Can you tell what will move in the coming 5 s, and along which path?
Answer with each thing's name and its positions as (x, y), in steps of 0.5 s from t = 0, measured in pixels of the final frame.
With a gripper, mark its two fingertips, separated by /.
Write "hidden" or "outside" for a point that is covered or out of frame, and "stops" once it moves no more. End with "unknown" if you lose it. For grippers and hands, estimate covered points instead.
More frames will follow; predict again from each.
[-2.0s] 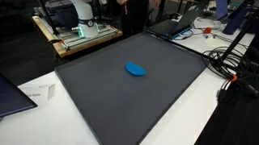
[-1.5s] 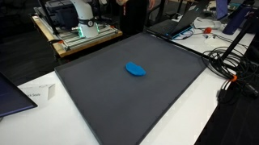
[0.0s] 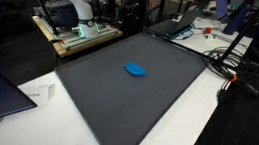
gripper: (123, 28)/(134, 24) (125, 38)/(136, 36) (125, 45)/(136, 45) (125, 48)/(136, 48) (127, 49)/(138, 49) (130, 49)/(140, 51) (136, 48)/(146, 52) (146, 53)/(156, 54) (147, 58)/(157, 58) (146, 63)/(157, 61) (142, 70)/(154, 65)

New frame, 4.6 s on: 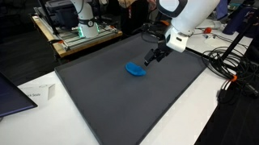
gripper: (146, 65)/(157, 62) (142, 71)/(154, 66) (138, 79)/(150, 71) (132, 82)/(144, 73) (126, 78)/(136, 67) (122, 72)/(131, 60) (117, 68)/(126, 57) (114, 62)/(124, 53) (116, 54)/(127, 47) (120, 50)/(131, 44) (120, 50)/(131, 44)

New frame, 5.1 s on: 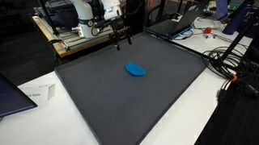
gripper: (120, 50)/(130, 45) (113, 56)/(123, 51) (120, 44)/(131, 40) (133, 36)/(142, 32) (131, 52)/(141, 48) (132, 63)/(142, 58) (132, 69)/(141, 63) (132, 73)/(141, 66) (132, 74)/(142, 67) (132, 76)/(141, 70) (134, 75)/(139, 71)

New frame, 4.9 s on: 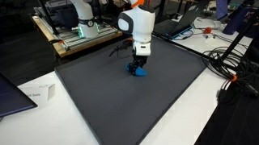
blue play dough: (136, 70) (136, 67) (137, 57) (137, 33) (138, 8) (142, 15) (151, 47) (153, 59) (154, 60) stops
gripper: (134, 75)/(140, 71) (135, 73)/(137, 71) (137, 64)/(137, 64) (136, 40)/(136, 40) (138, 14)/(138, 14) (139, 2)/(139, 2) (133, 1)/(140, 2) outside/(144, 1) (142, 4)/(154, 3) (148, 15)/(163, 16) (154, 17)/(166, 19)

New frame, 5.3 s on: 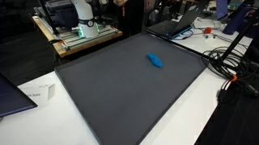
gripper: (157, 18)/(168, 20) (158, 19)/(169, 21) (157, 28)/(167, 30) (156, 37)/(166, 38) (153, 41)/(162, 43) (149, 44)/(158, 46) (146, 48)/(155, 49) (147, 46)/(157, 47) (150, 42)/(161, 42) (153, 40)/(165, 40) (156, 41)/(169, 41)

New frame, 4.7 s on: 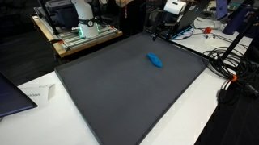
gripper: (154, 40)/(166, 40) (158, 43)/(171, 42) (161, 49)/(175, 47) (160, 60)/(174, 58) (159, 68)/(173, 65) (156, 72)/(168, 67) (152, 70)/(164, 64) (147, 67)/(158, 60) (143, 64)/(154, 56) (143, 56)/(154, 49) (142, 47)/(154, 42)

